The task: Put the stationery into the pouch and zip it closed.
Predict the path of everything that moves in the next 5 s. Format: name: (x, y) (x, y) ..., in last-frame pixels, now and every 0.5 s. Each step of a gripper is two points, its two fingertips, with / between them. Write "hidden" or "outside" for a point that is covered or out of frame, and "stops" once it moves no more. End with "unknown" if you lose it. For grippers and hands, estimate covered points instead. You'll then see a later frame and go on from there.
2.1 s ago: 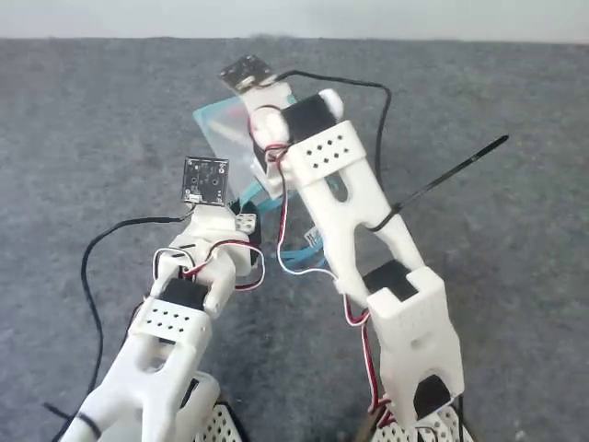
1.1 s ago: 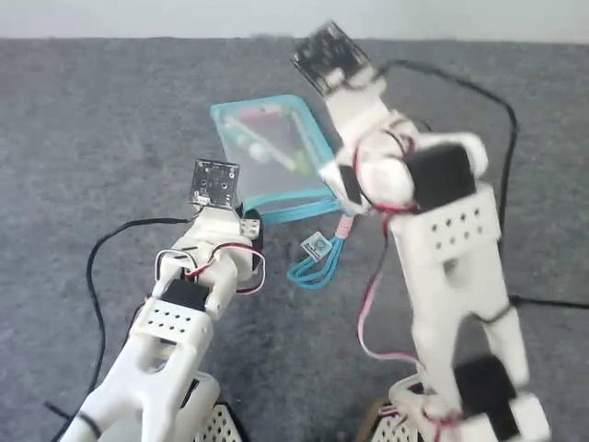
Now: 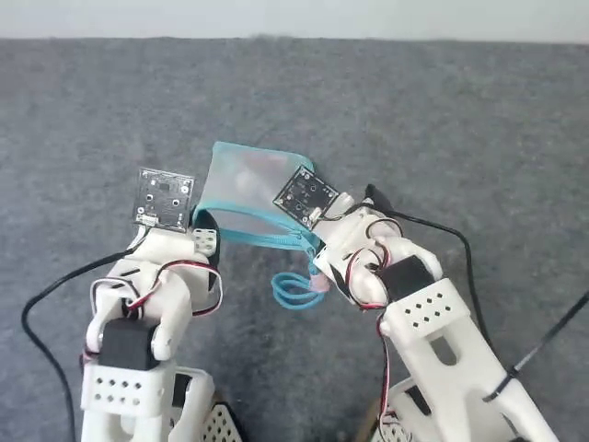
blue mesh zipper pouch: (260, 196) (260, 193) (261, 193) (262, 193) (265, 190) (263, 189) (263, 189) (262, 190) (261, 188) (266, 164) (265, 160)
left gripper: (193, 206)/(200, 208) (192, 203)/(199, 205) (193, 204)/(199, 206) (195, 206)/(202, 208) (205, 212)/(211, 214) (207, 213)/(213, 214) (207, 212)/(213, 214) (206, 212)/(213, 214) (206, 211)/(212, 213) (199, 206)/(218, 209) (207, 211)/(240, 218)
right gripper: (307, 224)/(369, 184) (304, 221)/(360, 180) (292, 235)/(340, 191) (291, 235)/(337, 191) (288, 229)/(325, 193) (292, 224)/(319, 201) (295, 220)/(316, 203) (299, 215)/(312, 204) (298, 208)/(307, 201) (298, 183)/(305, 178) (296, 178)/(303, 173)

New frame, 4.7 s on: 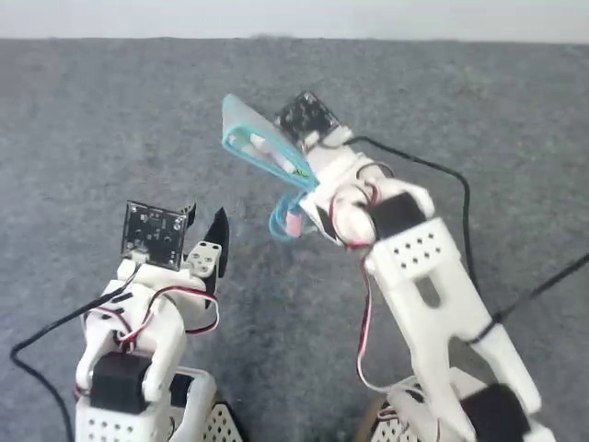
blue mesh zipper pouch: (270, 149) (262, 167) (254, 184) (262, 188) (281, 186) (288, 190) (290, 190) (290, 190) (290, 190) (289, 186) (289, 181)
left gripper: (194, 203)/(223, 207) (216, 216)/(252, 225) (238, 228)/(282, 243) (245, 229)/(272, 239) (238, 222)/(245, 224) (229, 220)/(235, 222) (229, 221)/(235, 223) (229, 221)/(236, 223) (229, 221)/(236, 223) (231, 222)/(237, 225) (233, 224)/(239, 227)
right gripper: (299, 169)/(306, 164) (295, 184)/(301, 178) (290, 199)/(296, 193) (304, 208)/(310, 203) (334, 208)/(341, 203) (385, 200)/(394, 196) (375, 202)/(390, 194) (329, 258)/(373, 222) (318, 224)/(354, 194) (324, 214)/(346, 196) (330, 203)/(338, 198)

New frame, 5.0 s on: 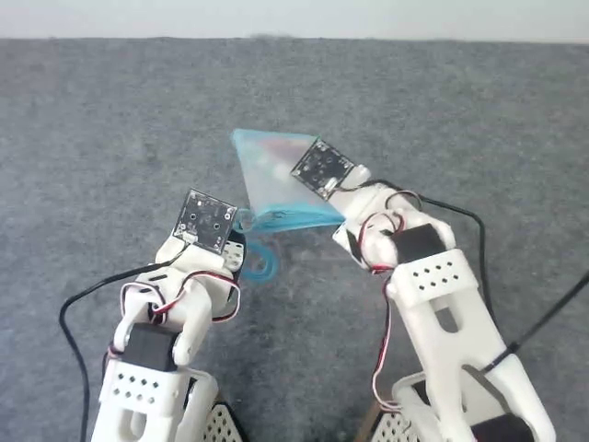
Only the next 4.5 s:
blue mesh zipper pouch: (289, 181) (307, 182) (322, 186) (327, 200) (329, 206) stops
left gripper: (233, 224)/(239, 227) (238, 226)/(246, 230) (241, 228)/(258, 233) (231, 223)/(280, 235) (206, 211)/(267, 225) (191, 208)/(256, 221) (175, 223)/(238, 228) (140, 254)/(201, 248) (120, 281)/(177, 271) (119, 283)/(176, 274)
right gripper: (330, 203)/(338, 198) (346, 208)/(353, 202) (359, 215)/(367, 209) (368, 231)/(382, 223) (390, 233)/(412, 222) (412, 248)/(433, 238) (418, 275)/(428, 272) (407, 292)/(415, 290) (406, 301)/(414, 298) (406, 302)/(414, 299)

